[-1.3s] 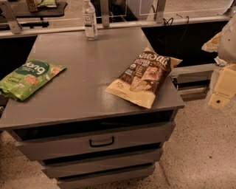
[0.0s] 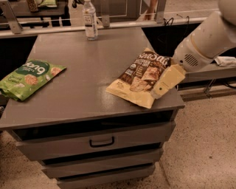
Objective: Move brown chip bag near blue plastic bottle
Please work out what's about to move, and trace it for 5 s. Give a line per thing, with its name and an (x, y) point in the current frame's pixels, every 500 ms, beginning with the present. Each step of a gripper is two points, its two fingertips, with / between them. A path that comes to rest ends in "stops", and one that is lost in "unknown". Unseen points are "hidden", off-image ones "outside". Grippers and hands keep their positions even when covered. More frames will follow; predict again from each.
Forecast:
brown chip bag: (142, 77) (142, 77) (142, 77) (141, 76) (142, 73) (161, 58) (166, 51) (159, 45) (143, 38) (129, 35) (119, 29)
robot gripper with yellow fingers: (153, 96)/(154, 75) (138, 91)/(144, 80) (131, 91)/(138, 86) (130, 89)/(137, 88) (134, 83)/(138, 86) (156, 67)/(159, 71) (162, 60)/(165, 64) (155, 54)/(158, 57) (140, 45)/(143, 48) (126, 40)/(129, 43) (118, 33)/(120, 36)

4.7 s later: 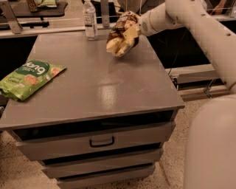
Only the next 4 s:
brown chip bag: (124, 34) (117, 28) (113, 29) (109, 31) (107, 34) (105, 35) (104, 37) stops
robot gripper with yellow fingers: (121, 38)/(124, 41) (116, 32)/(118, 35) (111, 32)/(113, 35) (107, 33)/(110, 36) (104, 34)/(107, 38) (98, 36)/(105, 40) (92, 38)/(103, 41) (94, 36)/(105, 40) (103, 28)/(111, 36)

